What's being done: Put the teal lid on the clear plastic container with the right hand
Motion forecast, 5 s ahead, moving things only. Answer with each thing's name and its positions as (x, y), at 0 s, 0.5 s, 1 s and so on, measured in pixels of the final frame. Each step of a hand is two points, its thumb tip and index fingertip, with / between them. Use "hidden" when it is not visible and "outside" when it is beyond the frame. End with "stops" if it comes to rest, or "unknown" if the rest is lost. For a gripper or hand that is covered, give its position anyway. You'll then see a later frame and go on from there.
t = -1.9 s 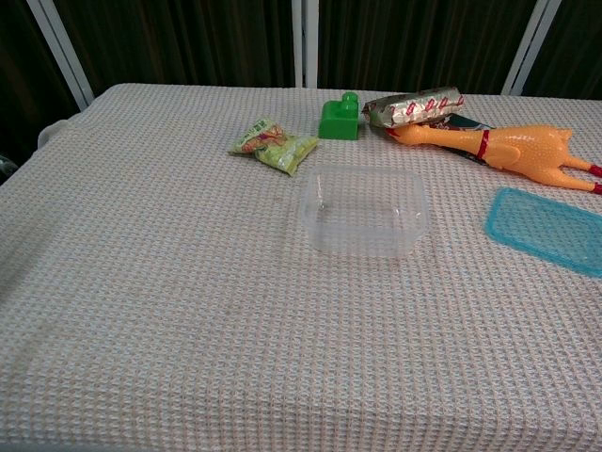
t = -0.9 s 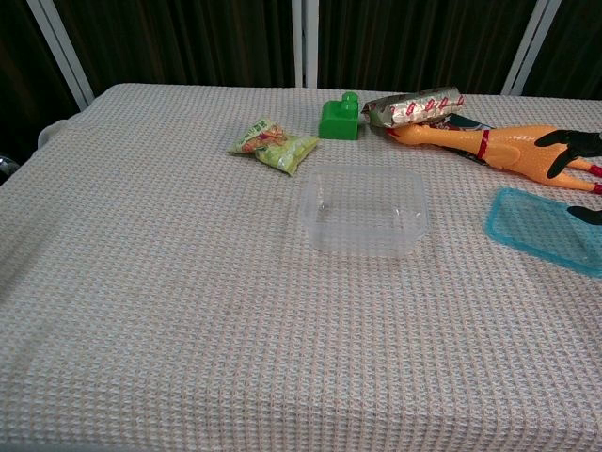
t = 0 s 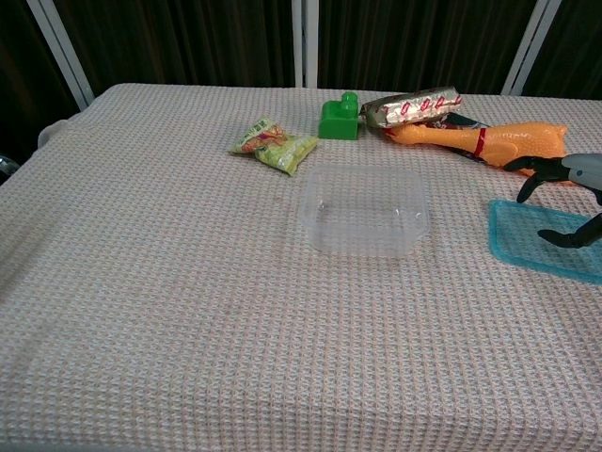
teal plastic lid: (556, 241) (555, 243) (553, 240) (536, 250) (531, 253) (529, 253) (526, 251) (515, 203) (435, 165) (350, 181) (357, 193)
right robot hand: (539, 234)/(504, 168) (547, 236)/(507, 162) (547, 241)/(511, 175) (528, 256)/(485, 185) (563, 286)/(510, 185) (553, 293)/(500, 193) (536, 295)/(484, 197) (522, 249)/(479, 142) (435, 205)/(404, 104) (340, 220)/(325, 121) (346, 231)/(332, 136)

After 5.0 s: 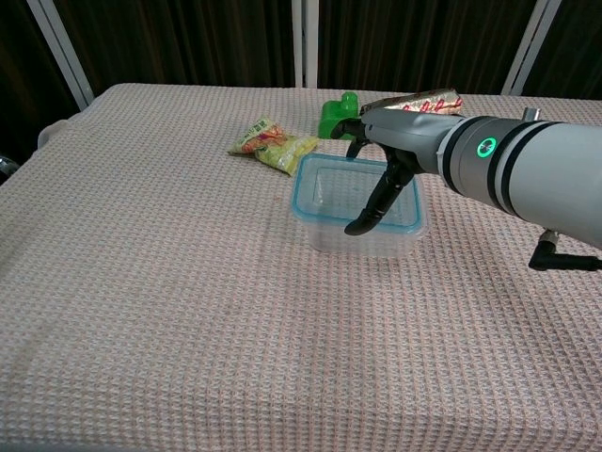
right robot hand: (346, 231)/(332, 136) (355, 233)/(340, 139) (352, 236)/(337, 141) (350, 238)/(335, 142) (349, 237)/(324, 133) (363, 255)/(314, 138) (419, 280)/(357, 159) (429, 291)/(368, 172) (425, 283)/(365, 162) (366, 250)/(309, 135) (341, 249)/(288, 144)

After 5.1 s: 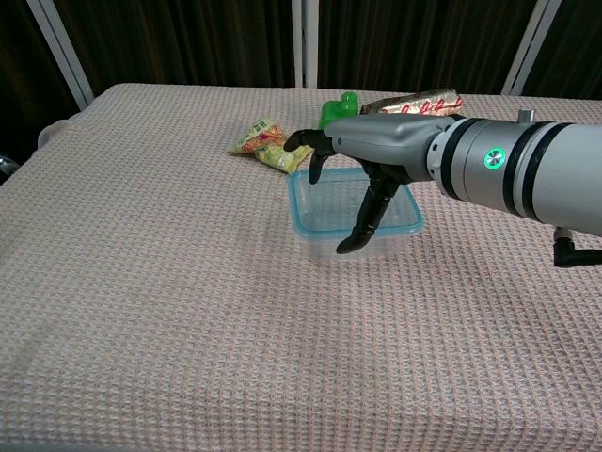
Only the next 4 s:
right robot hand: (338, 250)/(285, 148) (332, 261)/(279, 158) (340, 263)/(279, 151) (357, 309)/(280, 190) (358, 312)/(283, 194) (387, 260)/(333, 147) (399, 239)/(356, 136) (399, 244)/(357, 143) (495, 203)/(460, 81)

